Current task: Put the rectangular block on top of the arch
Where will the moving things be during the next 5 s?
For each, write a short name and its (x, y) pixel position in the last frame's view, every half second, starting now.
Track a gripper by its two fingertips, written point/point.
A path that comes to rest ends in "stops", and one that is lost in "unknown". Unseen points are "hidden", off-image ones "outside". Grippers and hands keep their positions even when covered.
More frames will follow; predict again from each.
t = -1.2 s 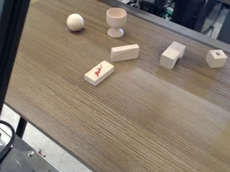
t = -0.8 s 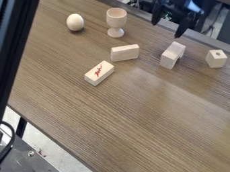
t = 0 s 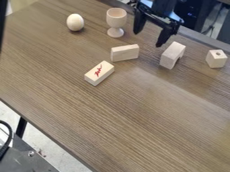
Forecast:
wooden block with red writing: (99, 73) (99, 73) (99, 73) (99, 73) (99, 73) (99, 73) (99, 73) (102, 68) (134, 41) (166, 33) (177, 40)
black robot gripper: (135, 34)/(158, 47) (121, 37)/(144, 50) (108, 42)/(130, 54) (97, 47)/(120, 60) (92, 54)/(116, 67) (88, 62)/(111, 74) (87, 67)/(108, 78) (94, 65)/(109, 73) (127, 39)/(143, 47) (159, 31)/(175, 39) (171, 38)/(187, 45)

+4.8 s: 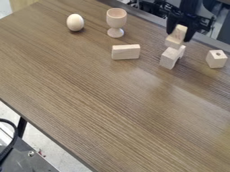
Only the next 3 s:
wooden block with red writing: (176, 37) (178, 45) (176, 45) (175, 44) stops
black robot gripper: (169, 34)/(186, 42) (171, 42)/(187, 50) (169, 42)/(185, 50) (167, 41)/(184, 50) (165, 41)/(185, 51) (164, 41)/(185, 52) (162, 41)/(185, 53)

